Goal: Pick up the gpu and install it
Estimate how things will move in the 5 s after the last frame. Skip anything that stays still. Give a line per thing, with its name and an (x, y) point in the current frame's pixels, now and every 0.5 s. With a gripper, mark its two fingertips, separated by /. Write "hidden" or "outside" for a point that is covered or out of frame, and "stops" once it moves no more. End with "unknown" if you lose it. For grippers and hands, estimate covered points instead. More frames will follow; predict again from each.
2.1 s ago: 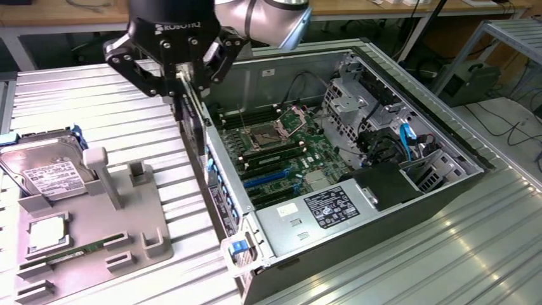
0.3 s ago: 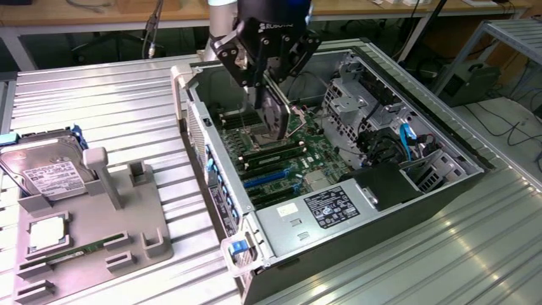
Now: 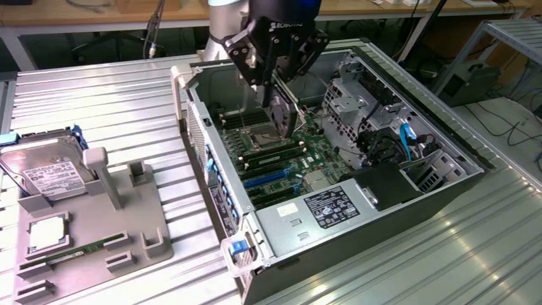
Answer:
graphics card with black fan: (278, 102) (288, 100) (294, 98) (302, 97) (307, 95) (313, 93) (319, 91) (322, 91) (325, 90) stops
gripper: (277, 100)/(265, 102) (287, 98)/(275, 101) (292, 97)/(281, 100) (298, 96)/(287, 99) (304, 94)/(293, 97) (310, 93)/(299, 95) (317, 92)/(306, 94) (323, 91)/(313, 93) (328, 91)/(318, 93) stops

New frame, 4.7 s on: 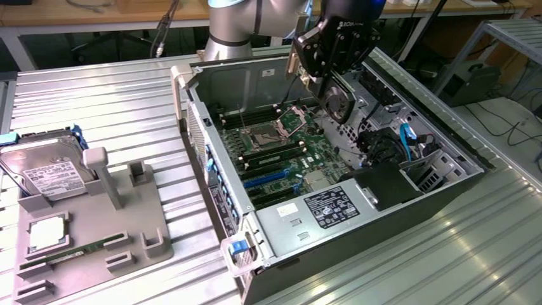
graphics card with black fan: (329, 89) (328, 88) (327, 87) (326, 87) (326, 86) (324, 85) (322, 85) (320, 83) (318, 83) stops

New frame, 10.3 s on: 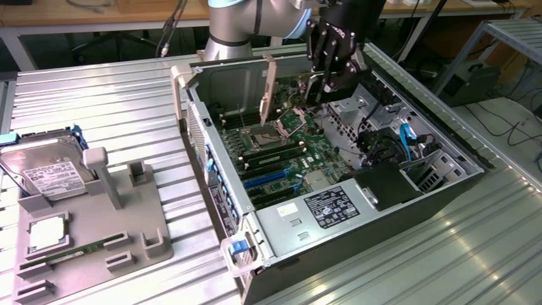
graphics card with black fan: (311, 89) (310, 90) (309, 91) (308, 92) (307, 94) (305, 97) (303, 101) (300, 104) (297, 108) (294, 112) (290, 116)
gripper: (315, 92)/(321, 99) (315, 93)/(320, 101) (314, 94)/(320, 101) (313, 94)/(318, 102) (312, 95)/(317, 103) (310, 98)/(316, 106) (308, 101)/(314, 109) (305, 106)/(311, 114) (303, 110)/(309, 118) (299, 113)/(304, 121) (297, 116)/(302, 124)

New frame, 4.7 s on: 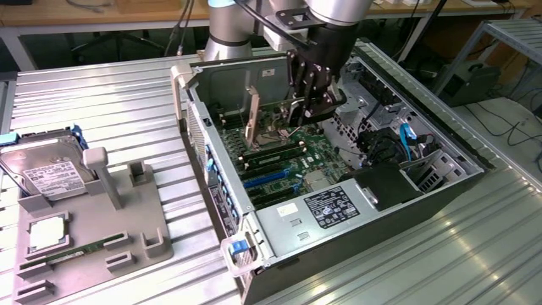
graphics card with black fan: (292, 114) (289, 117) (286, 120) (283, 121) (282, 123) (281, 125) (280, 126) (279, 128) (278, 130) stops
gripper: (298, 115)/(303, 122) (296, 118)/(301, 125) (292, 121)/(297, 128) (291, 123)/(296, 130) (290, 125)/(295, 132) (288, 126)/(293, 133) (287, 127)/(291, 135) (287, 129)/(292, 137) (288, 131)/(292, 139) (285, 133)/(289, 141) (284, 134)/(289, 142)

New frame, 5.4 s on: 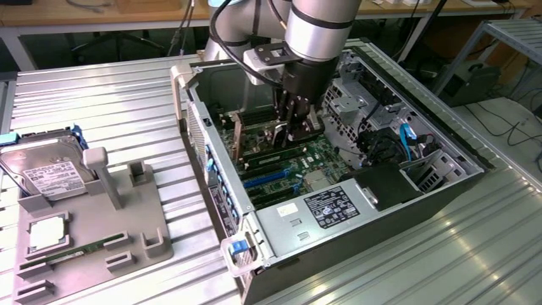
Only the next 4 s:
graphics card with black fan: (276, 136) (275, 139) (274, 141) (274, 143) (273, 145) (272, 148) (271, 150) stops
gripper: (283, 136)/(288, 144) (281, 140)/(285, 148) (280, 142)/(285, 150) (280, 144)/(285, 152) (280, 147)/(284, 155) (278, 149)/(283, 157) (278, 151)/(282, 159) stops

